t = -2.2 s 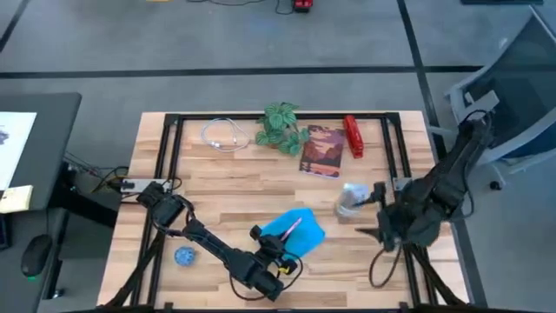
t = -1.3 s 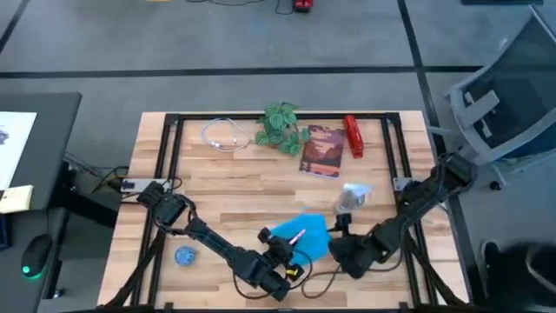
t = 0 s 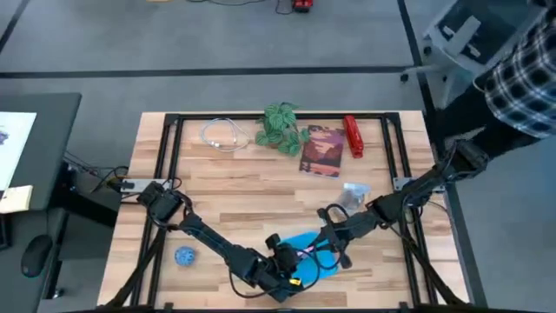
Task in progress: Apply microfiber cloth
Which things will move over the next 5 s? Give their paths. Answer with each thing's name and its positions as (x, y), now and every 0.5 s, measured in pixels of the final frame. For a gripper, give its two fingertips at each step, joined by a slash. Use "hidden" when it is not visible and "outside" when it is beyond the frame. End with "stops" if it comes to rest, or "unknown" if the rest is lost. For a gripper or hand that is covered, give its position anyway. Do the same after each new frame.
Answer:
blue microfiber cloth: (308, 256) (304, 259) (300, 262) (296, 264) (296, 262) (296, 261) (296, 262) (297, 268) (299, 263) stops
pink smartphone: (301, 255) (302, 254) (303, 254) (303, 253) (298, 247) (292, 242) (289, 242) (289, 251) (296, 245) (303, 241) (305, 240)
left gripper: (297, 253)/(301, 257) (298, 253)/(301, 258) (298, 254)/(301, 259) (298, 253)/(301, 258) (293, 248)/(296, 252) (288, 242)/(292, 246) (285, 242)/(290, 246) (286, 250)/(290, 253) (291, 245)/(296, 248) (297, 243)/(301, 246) (299, 242)/(303, 245)
right gripper: (306, 247)/(313, 251) (315, 251)/(321, 258) (324, 256)/(329, 265) (329, 258)/(334, 269) (321, 254)/(325, 263) (313, 250)/(316, 257) (307, 247)/(308, 252) (302, 246)/(303, 250) (303, 240)/(304, 243) (309, 241)/(310, 244) (311, 240)/(312, 243)

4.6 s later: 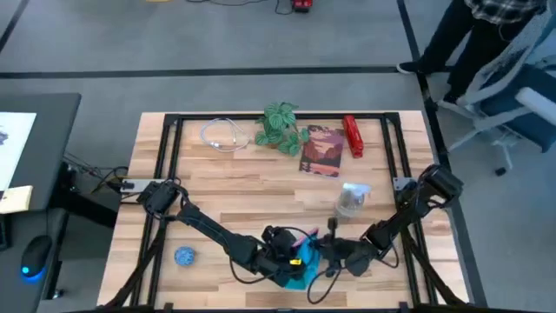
blue microfiber cloth: (302, 263) (303, 261) (307, 257) (314, 253) (322, 259) (329, 265) (334, 265) (334, 265) (333, 266) (328, 256) (325, 253)
pink smartphone: (304, 241) (305, 239) (304, 241) (300, 244) (297, 238) (295, 232) (295, 231) (296, 231) (297, 232) (310, 237) (318, 241)
left gripper: (298, 243)/(302, 246) (299, 241)/(303, 245) (298, 243)/(303, 246) (295, 246)/(299, 249) (291, 241)/(295, 245) (288, 237)/(292, 240) (288, 236)/(293, 239) (289, 236)/(294, 239) (291, 237)/(295, 241) (301, 243)/(305, 246) (307, 247)/(311, 250)
right gripper: (310, 242)/(311, 245) (312, 240)/(312, 243) (314, 235)/(313, 238) (319, 232)/(318, 235) (335, 251)/(333, 256) (351, 270)/(348, 276) (375, 270)/(382, 284) (346, 260)/(350, 275) (334, 267)/(334, 271) (325, 252)/(326, 256) (318, 248)/(318, 252)

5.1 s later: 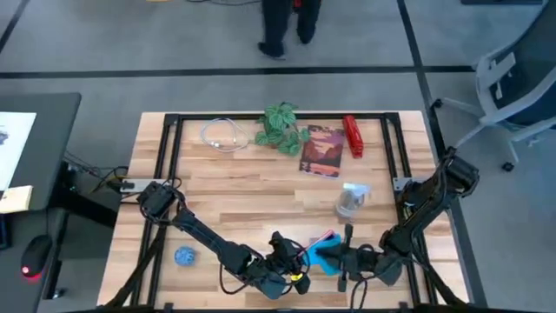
blue microfiber cloth: (325, 254) (329, 253) (334, 251) (335, 253) (328, 262) (325, 260) (324, 249) (307, 264) (301, 249) (301, 244) (301, 244)
pink smartphone: (318, 242) (319, 243) (321, 243) (322, 241) (321, 234) (321, 231) (321, 230) (315, 234) (302, 236) (297, 234) (304, 250)
left gripper: (308, 247)/(311, 250) (309, 247)/(312, 251) (311, 247)/(314, 252) (313, 245)/(317, 249) (313, 236)/(318, 241) (314, 233)/(318, 238) (314, 233)/(318, 238) (310, 235)/(313, 240) (298, 236)/(302, 242) (293, 236)/(297, 241) (301, 249)/(304, 255)
right gripper: (316, 250)/(316, 254) (326, 247)/(325, 251) (335, 243)/(334, 247) (337, 243)/(337, 246) (330, 248)/(330, 252) (326, 247)/(325, 250) (324, 240)/(324, 244) (310, 253)/(310, 256) (310, 256)/(310, 259) (318, 252)/(319, 266) (333, 241)/(335, 261)

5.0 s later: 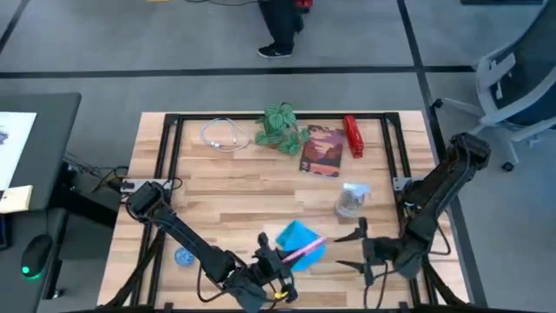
blue microfiber cloth: (301, 244) (301, 244) (301, 244) (301, 244) (301, 244) (302, 249) (303, 247) (304, 244) (304, 243) (312, 245) (320, 247)
pink smartphone: (304, 250) (315, 260) (316, 256) (314, 248) (314, 243) (317, 246) (315, 247) (307, 245) (298, 235) (306, 234) (313, 234)
left gripper: (301, 249)/(304, 255) (310, 259)/(312, 265) (311, 253)/(313, 259) (311, 245)/(312, 252) (311, 242)/(312, 248) (314, 244)/(315, 250) (313, 246)/(314, 251) (304, 244)/(307, 249) (295, 235)/(300, 239) (302, 234)/(308, 238) (310, 233)/(316, 238)
right gripper: (333, 241)/(335, 261) (334, 251)/(334, 270) (327, 250)/(328, 255) (308, 246)/(314, 249) (304, 243)/(308, 249) (301, 245)/(304, 251) (306, 245)/(310, 251) (317, 246)/(320, 253) (321, 250)/(322, 262) (321, 247)/(322, 256) (321, 245)/(322, 250)

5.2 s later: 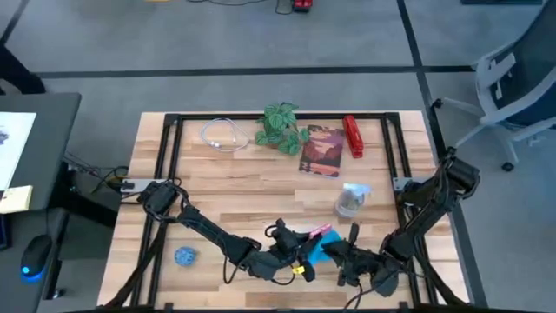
pink smartphone: (316, 234) (318, 236) (318, 233) (318, 234) (316, 246) (315, 254) (313, 246) (312, 250) (311, 254) (312, 260) (314, 266)
left gripper: (314, 233)/(320, 237) (316, 233)/(322, 237) (316, 232)/(322, 236) (316, 232)/(321, 236) (316, 240)/(321, 245) (315, 245)/(320, 251) (310, 243)/(315, 248) (310, 247)/(314, 252) (309, 251)/(313, 256) (313, 256)/(315, 260) (319, 260)/(322, 263)
right gripper: (321, 244)/(321, 248) (320, 248)/(320, 251) (325, 240)/(325, 244) (330, 233)/(329, 236) (333, 228)/(332, 231) (335, 228)/(334, 231) (334, 248)/(334, 251) (335, 256)/(339, 262) (336, 265)/(345, 272) (331, 267)/(341, 269) (322, 262)/(328, 255)

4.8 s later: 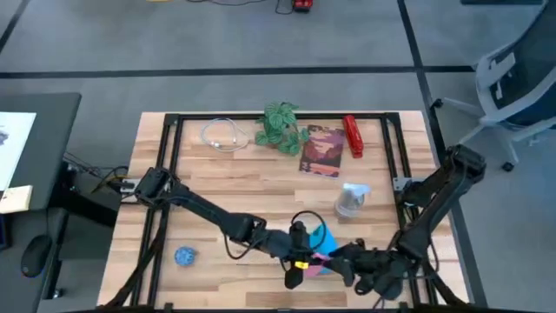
pink smartphone: (314, 265) (314, 267) (312, 256) (317, 240) (318, 236) (320, 235) (320, 237) (318, 246) (316, 251) (314, 243) (312, 241)
left gripper: (318, 261)/(321, 263) (321, 260)/(323, 263) (318, 246)/(320, 251) (314, 237)/(315, 250) (317, 233)/(318, 244) (319, 231)/(321, 241) (321, 232)/(324, 240) (320, 241)/(324, 247) (320, 245)/(324, 250) (319, 236)/(324, 241) (316, 234)/(320, 239)
right gripper: (323, 263)/(329, 255) (321, 262)/(327, 256) (317, 245)/(321, 250) (322, 231)/(329, 247) (313, 229)/(318, 238) (312, 230)/(316, 238) (313, 234)/(318, 243) (325, 254)/(329, 264) (332, 268)/(336, 280) (327, 258)/(330, 268) (323, 250)/(325, 255)

